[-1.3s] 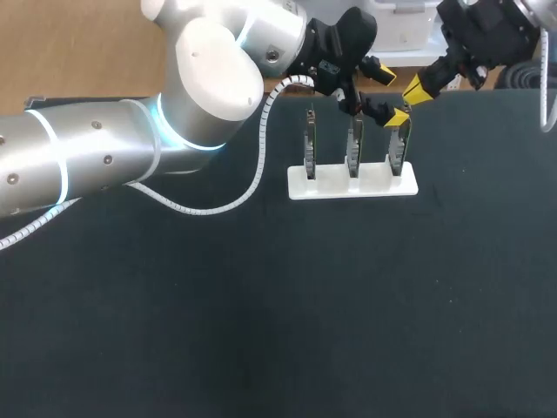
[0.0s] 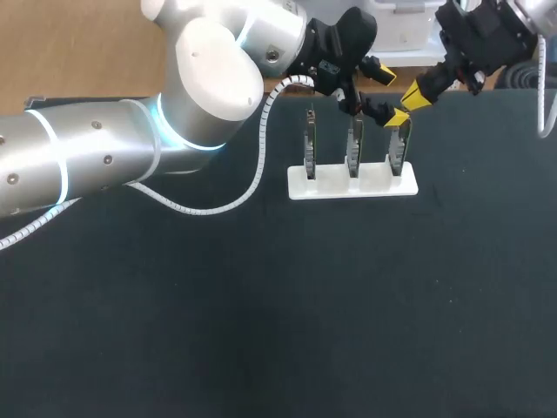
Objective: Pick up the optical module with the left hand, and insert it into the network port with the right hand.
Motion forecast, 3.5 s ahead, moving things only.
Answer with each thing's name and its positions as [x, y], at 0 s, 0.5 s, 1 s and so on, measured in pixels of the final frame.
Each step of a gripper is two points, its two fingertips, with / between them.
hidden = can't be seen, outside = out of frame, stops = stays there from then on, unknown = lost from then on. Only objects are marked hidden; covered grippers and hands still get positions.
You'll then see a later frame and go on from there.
robot's right gripper: [405, 104]/[405, 104] [404, 105]/[404, 105] [405, 107]/[405, 106] [405, 107]/[405, 107] [405, 107]/[405, 107] [404, 108]/[404, 108] [406, 96]/[406, 96] [417, 90]/[417, 90]

